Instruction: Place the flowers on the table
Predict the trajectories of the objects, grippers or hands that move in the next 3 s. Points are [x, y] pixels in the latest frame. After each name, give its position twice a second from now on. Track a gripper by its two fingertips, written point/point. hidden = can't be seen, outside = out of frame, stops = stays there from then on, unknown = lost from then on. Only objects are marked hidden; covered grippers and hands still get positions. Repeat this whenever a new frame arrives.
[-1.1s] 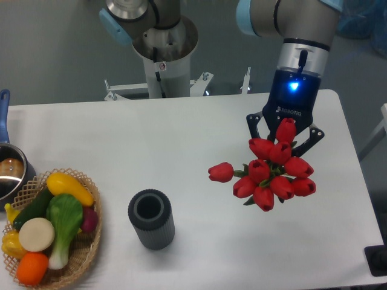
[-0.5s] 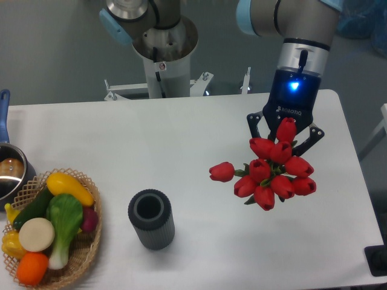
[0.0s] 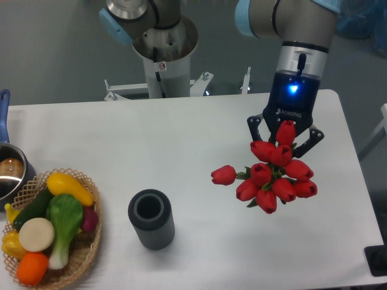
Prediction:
red tulip bouquet: [274, 170] [266, 189] [251, 201] [237, 207] [232, 211] [232, 216] [235, 219]
black two-finger gripper: [277, 163]/[287, 164] [270, 178]/[279, 179] [255, 189]/[263, 191] [241, 195]/[248, 198] [235, 201]/[242, 204] [234, 205]/[244, 209] [233, 209]/[265, 222]

